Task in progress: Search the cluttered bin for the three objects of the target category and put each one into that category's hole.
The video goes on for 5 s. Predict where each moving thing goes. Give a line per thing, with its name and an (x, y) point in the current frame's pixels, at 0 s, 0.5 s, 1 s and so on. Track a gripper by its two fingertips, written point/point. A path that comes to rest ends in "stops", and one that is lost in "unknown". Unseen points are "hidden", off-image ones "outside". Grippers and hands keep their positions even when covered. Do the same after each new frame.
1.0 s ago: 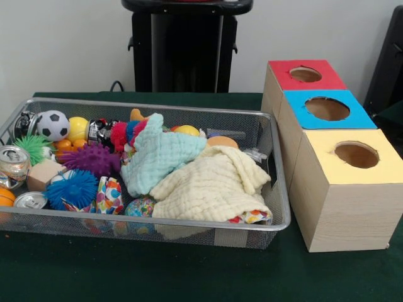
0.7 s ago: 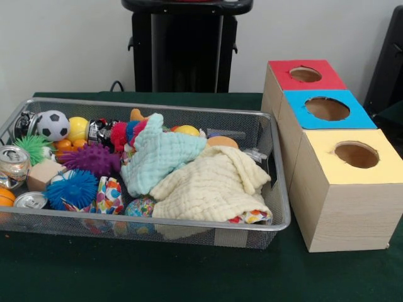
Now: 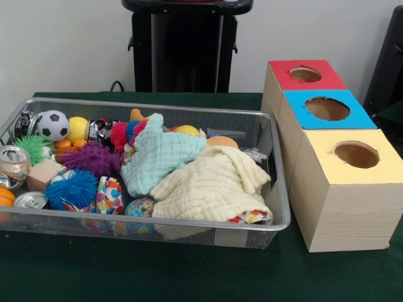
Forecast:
crushed clear plastic bottle: hidden (174, 13) (200, 53) (219, 101) (247, 115) (279, 101) (304, 70) (327, 67) (341, 77) (343, 88) (343, 91)
gripper: outside outside (213, 43)/(206, 39) (227, 90)/(220, 87) (255, 106)/(249, 103) (289, 94)/(282, 90) (314, 60)/(307, 56) (339, 59)/(331, 56) (351, 70)/(344, 67) (353, 81)/(346, 78) (351, 84)/(344, 81)

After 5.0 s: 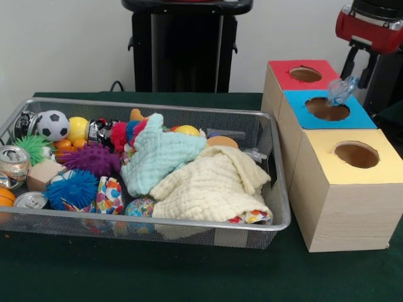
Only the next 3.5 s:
crushed clear plastic bottle: (343, 91) (325, 95) (317, 96) (318, 95) hidden hidden hidden hidden
gripper: (351, 84)/(344, 81) (330, 87)/(317, 81) (323, 90)/(303, 79) (326, 88)/(306, 78) (342, 83)/(321, 74) (332, 59)/(309, 49) (271, 57)/(248, 44) (250, 72)/(224, 60)

